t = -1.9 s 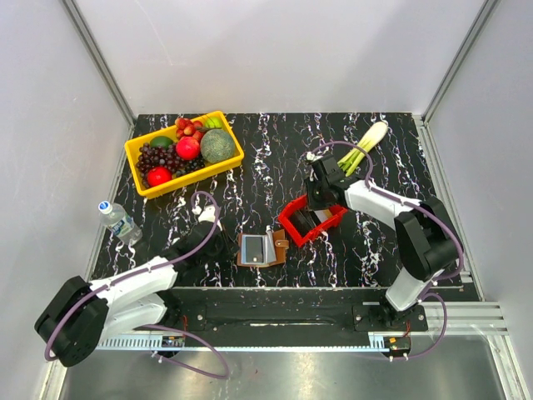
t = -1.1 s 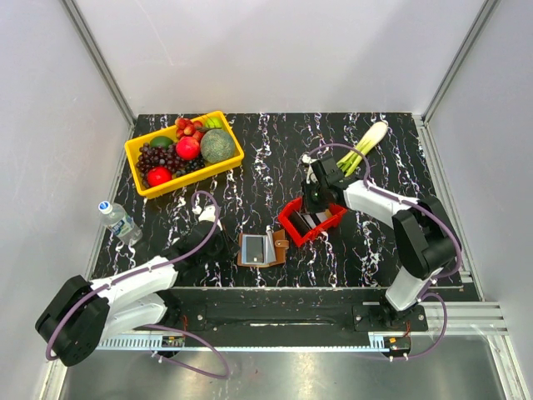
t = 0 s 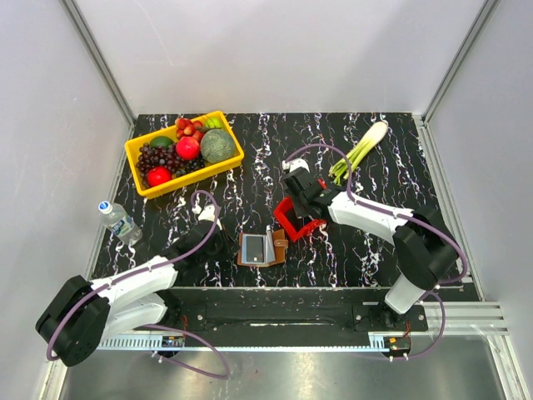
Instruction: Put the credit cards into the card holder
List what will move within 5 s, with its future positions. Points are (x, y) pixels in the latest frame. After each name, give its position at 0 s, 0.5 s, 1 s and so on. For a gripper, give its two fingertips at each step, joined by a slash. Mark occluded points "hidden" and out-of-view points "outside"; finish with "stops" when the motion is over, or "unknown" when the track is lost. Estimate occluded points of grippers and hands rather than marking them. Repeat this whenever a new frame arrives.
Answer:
black credit card: (296, 219) (296, 220) (297, 220) (297, 219) (278, 216) (255, 242) (254, 247) (255, 245) (257, 243) (255, 243) (259, 241)
right gripper: (297, 218)/(303, 219) (295, 220)/(301, 221) (295, 222)/(300, 223) (296, 217)/(300, 218) (275, 217)/(278, 219) (252, 238)/(255, 241) (252, 242)/(254, 245) (252, 242)/(255, 245) (253, 242)/(256, 245) (251, 242)/(254, 245) (256, 240)/(259, 242)

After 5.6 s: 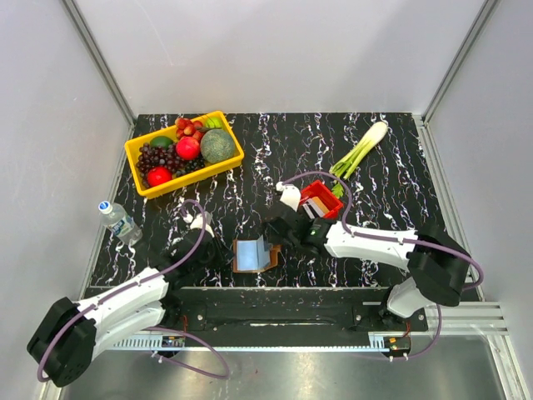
black credit card: (267, 238) (263, 251) (264, 254) (265, 252) (261, 252) stops
right gripper: (265, 236)/(267, 238) (266, 244)/(268, 247) (265, 249)/(267, 252) (267, 247)/(270, 250) (262, 246)/(265, 248) stops

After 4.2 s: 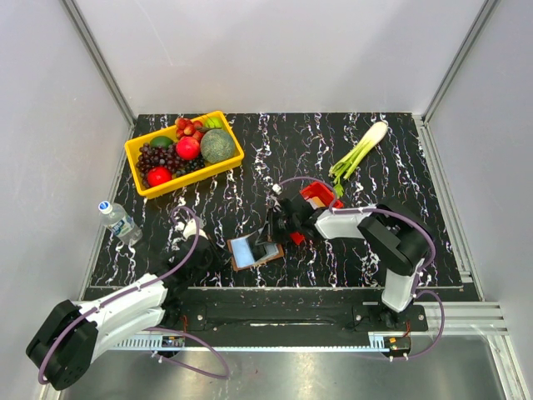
black credit card: (257, 247) (258, 248) (259, 249) (259, 249) (255, 250) (250, 251) (247, 252) (247, 252) (246, 252) (245, 252) (241, 242)
left gripper: (231, 258)/(231, 253) (231, 258)/(231, 254) (232, 258)/(232, 254) (232, 258)/(232, 254) (232, 258)/(232, 254) (232, 258)/(232, 254) (232, 258)/(232, 254) (232, 258)/(232, 254) (232, 258)/(232, 254) (232, 258)/(232, 254) (229, 244)/(230, 239)
right gripper: (257, 242)/(260, 244) (259, 243)/(262, 245) (261, 244)/(265, 246) (265, 244)/(271, 247) (263, 247)/(269, 248) (258, 250)/(266, 249) (256, 248)/(265, 247) (255, 247)/(265, 246) (254, 248)/(265, 247) (254, 239)/(266, 241) (266, 233)/(277, 243)

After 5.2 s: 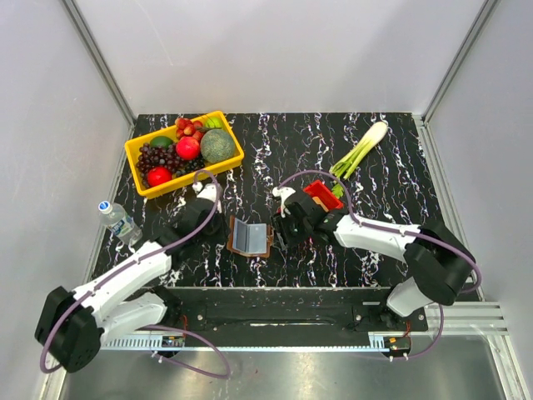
brown leather card holder: (250, 238) (256, 239) (257, 239) (259, 243) (263, 246) (266, 250) (270, 253) stops
left gripper: (228, 234)/(230, 229) (243, 234)/(247, 230) (247, 237)/(254, 232) (247, 237)/(257, 232) (252, 243)/(267, 238) (252, 250)/(268, 245) (252, 257)/(269, 253) (254, 263)/(269, 260) (256, 263)/(271, 260) (254, 264)/(270, 261) (244, 272)/(261, 265)

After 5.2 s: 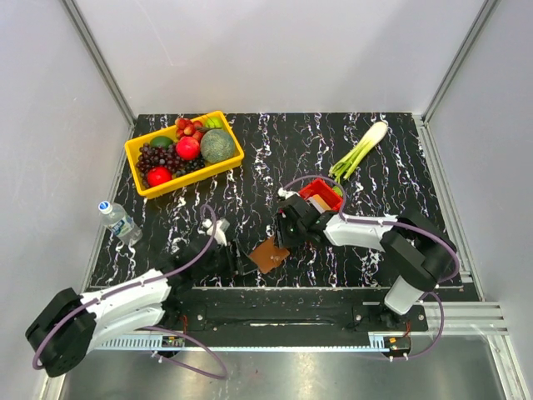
left gripper: (240, 275)/(257, 267) (242, 258)/(260, 249) (247, 238)/(262, 229) (243, 239)/(258, 230) (238, 249)/(252, 239) stops
right gripper: (274, 239)/(280, 248) (276, 252)/(287, 256) (274, 256)/(288, 259) (270, 246)/(282, 249) (267, 238)/(278, 242) (266, 240)/(278, 243) (264, 241)/(278, 244) (257, 244)/(272, 245) (252, 247)/(267, 247) stops

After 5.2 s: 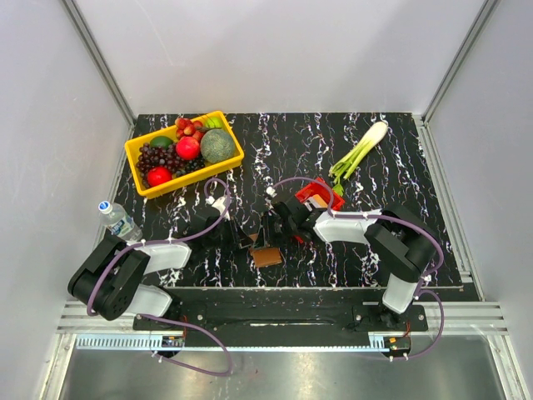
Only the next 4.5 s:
left gripper: (240, 251)/(253, 243) (240, 251)/(253, 243) (240, 251)/(253, 243) (240, 251)/(253, 243) (242, 246)/(254, 240) (243, 243)/(255, 238) stops
right gripper: (252, 248)/(266, 247) (257, 247)/(268, 247) (258, 247)/(269, 247) (259, 247)/(269, 247) (260, 243)/(269, 243) stops

